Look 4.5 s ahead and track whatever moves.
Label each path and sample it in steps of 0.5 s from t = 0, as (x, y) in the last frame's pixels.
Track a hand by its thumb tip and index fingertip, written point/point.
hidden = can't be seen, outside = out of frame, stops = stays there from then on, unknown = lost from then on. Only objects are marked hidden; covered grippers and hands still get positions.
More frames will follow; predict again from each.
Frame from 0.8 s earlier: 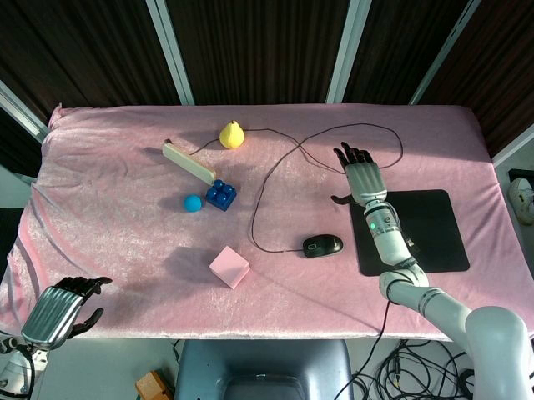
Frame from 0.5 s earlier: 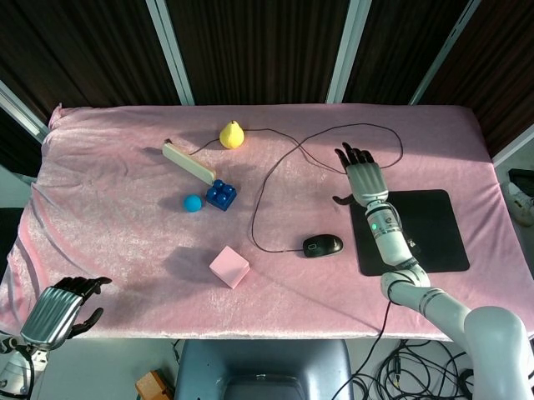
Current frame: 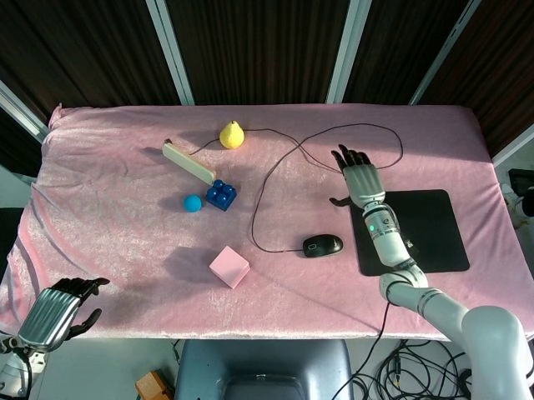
black wired computer mouse: (323, 245) (323, 245) (323, 245) (323, 245) (322, 242) (340, 232) (388, 227) (410, 225) stops
right robot hand: (330, 199)/(331, 151) (337, 230)/(329, 182) (341, 253)/(327, 206) (338, 261)/(323, 218) (330, 255)/(322, 222) (347, 244)/(344, 218) (395, 242)/(394, 214) (414, 246)/(412, 208) (415, 260)/(421, 210) (423, 277)/(444, 223)

